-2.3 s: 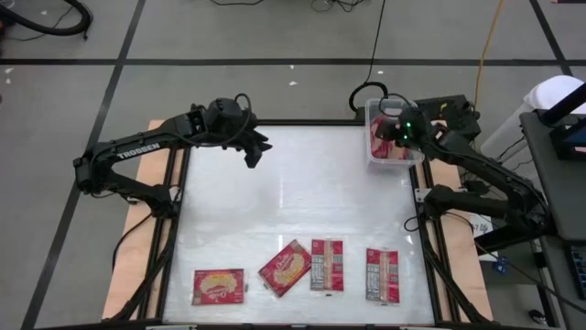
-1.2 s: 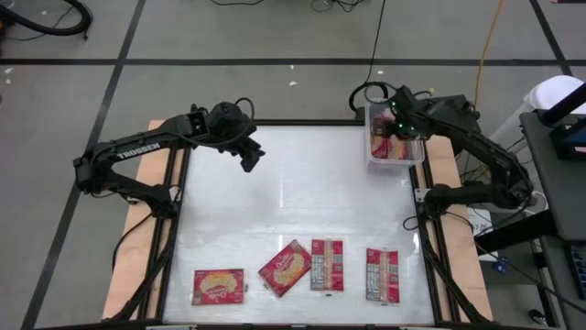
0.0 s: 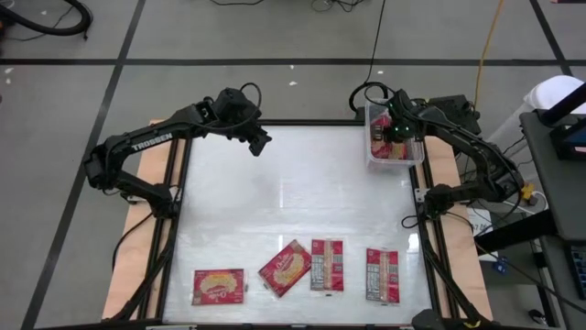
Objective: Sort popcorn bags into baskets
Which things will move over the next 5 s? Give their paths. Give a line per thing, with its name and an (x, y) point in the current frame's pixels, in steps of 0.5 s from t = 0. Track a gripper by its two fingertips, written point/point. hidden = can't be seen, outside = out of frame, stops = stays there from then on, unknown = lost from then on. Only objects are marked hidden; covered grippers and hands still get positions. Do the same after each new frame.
robot's right gripper: (382, 140)/(384, 140) (382, 138)/(382, 138) (394, 133)/(394, 133) (395, 133)/(395, 133) (378, 129)/(386, 130) (374, 138)/(384, 139) (375, 140)/(381, 141) (380, 132)/(381, 132) (396, 134)/(397, 134) (400, 139)/(402, 139) (398, 140)/(405, 139)

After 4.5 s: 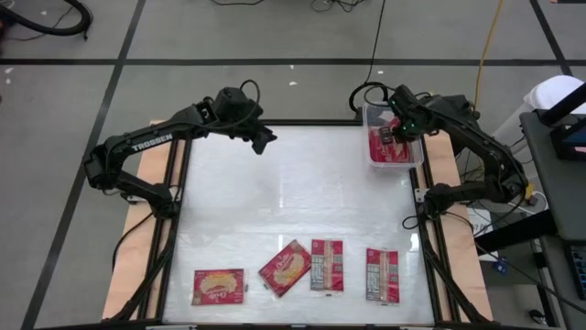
robot's right gripper: (400, 139)/(402, 139) (398, 140)/(405, 139) (398, 129)/(407, 127) (399, 127)/(405, 126) (391, 133)/(393, 132) (385, 136)/(386, 136) (393, 146)/(394, 146) (392, 139)/(392, 139) (396, 138)/(396, 138) (383, 142)/(383, 142) (377, 138)/(380, 137)

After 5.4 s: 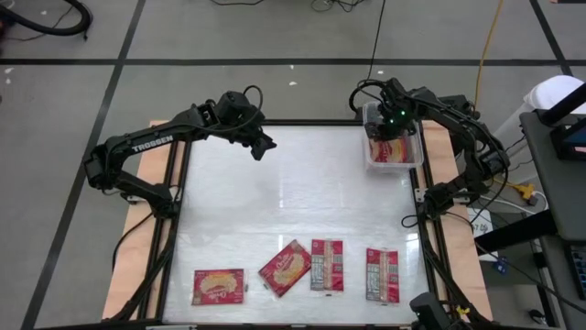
robot's left gripper: (272, 141)/(276, 146) (272, 140)/(275, 146) (272, 140)/(276, 145) (272, 140)/(276, 145) (275, 136)/(279, 141) (275, 136)/(279, 142) (275, 136)/(279, 142) (275, 136)/(279, 142) (275, 137)/(278, 142) (275, 137)/(278, 142) (260, 158)/(265, 162)
robot's right gripper: (374, 140)/(382, 140) (372, 140)/(380, 140) (373, 142)/(374, 142) (397, 130)/(397, 130) (402, 137)/(404, 136) (401, 138)/(407, 137) (401, 132)/(408, 130) (391, 133)/(397, 131) (382, 144)/(382, 144) (390, 142)/(390, 142) (370, 135)/(370, 135)

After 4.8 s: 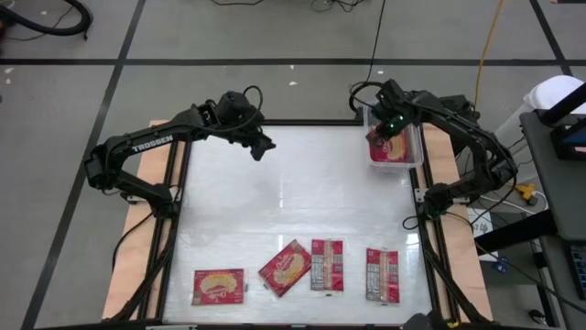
red popcorn bag: (286, 269) (286, 269) (286, 269) (286, 269) (290, 263) (294, 258) (299, 253) (303, 247) (308, 241) (306, 220) (308, 220)
robot's left gripper: (271, 141)/(275, 146) (253, 188)/(257, 194) (255, 234)/(259, 242) (258, 268)/(263, 286) (265, 276)/(268, 289) (272, 272)/(273, 273) (268, 259)/(271, 268) (274, 254)/(278, 267) (284, 247)/(284, 247) (290, 216)/(290, 216) (290, 205)/(291, 206)
robot's right gripper: (378, 136)/(378, 136) (357, 145)/(357, 145) (346, 164)/(346, 164) (348, 184)/(348, 184) (350, 203)/(350, 203) (348, 203)/(348, 203) (353, 208)/(353, 208) (352, 207)/(352, 207) (349, 204)/(349, 204) (343, 206)/(343, 206) (331, 222)/(333, 221)

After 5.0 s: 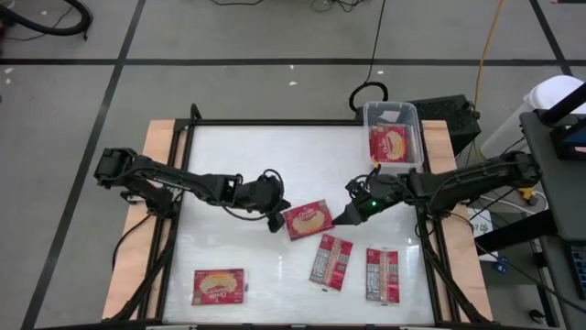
red popcorn bag: (308, 220) (309, 220) (313, 222) (316, 219) (317, 214) (318, 215) (319, 216) (319, 216) (319, 216) (317, 176) (320, 129)
robot's left gripper: (290, 205)/(291, 206) (284, 206)/(285, 220) (290, 213)/(290, 219) (293, 210)/(293, 210) (295, 205)/(295, 205) (297, 210)/(297, 210) (297, 209)/(297, 209) (299, 207)/(299, 207) (291, 194)/(291, 198) (277, 161)/(279, 166) (279, 141)/(282, 148)
robot's right gripper: (331, 222)/(333, 221) (329, 221)/(331, 221) (327, 217)/(329, 217) (328, 213)/(330, 213) (335, 206)/(338, 207) (327, 196)/(329, 194) (317, 202)/(318, 193) (321, 212)/(320, 206) (324, 212)/(324, 211) (325, 178)/(325, 177) (329, 134)/(329, 134)

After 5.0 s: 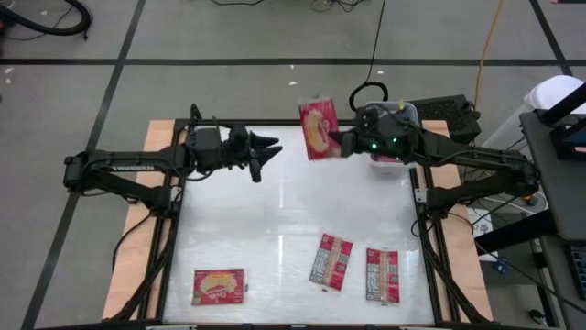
red popcorn bag: (320, 129) (324, 92) (327, 83) (328, 84) (320, 103) (305, 145) (295, 175) (296, 178) (297, 180) (298, 178) (299, 171)
robot's left gripper: (279, 141)/(282, 148) (291, 125)/(295, 132) (313, 111)/(315, 119) (315, 104)/(315, 104) (305, 106)/(305, 107) (275, 151)/(275, 151) (276, 171)/(276, 172) (280, 172)/(280, 173) (282, 172)/(282, 174) (283, 172)/(282, 174) (284, 161)/(284, 164)
robot's right gripper: (329, 134)/(329, 134) (333, 98)/(333, 98) (336, 92)/(336, 92) (338, 91)/(338, 91) (345, 109)/(345, 107) (336, 145)/(339, 142) (306, 162)/(310, 155) (309, 170)/(309, 169) (306, 170)/(307, 166) (304, 181)/(305, 174) (305, 178)/(305, 177)

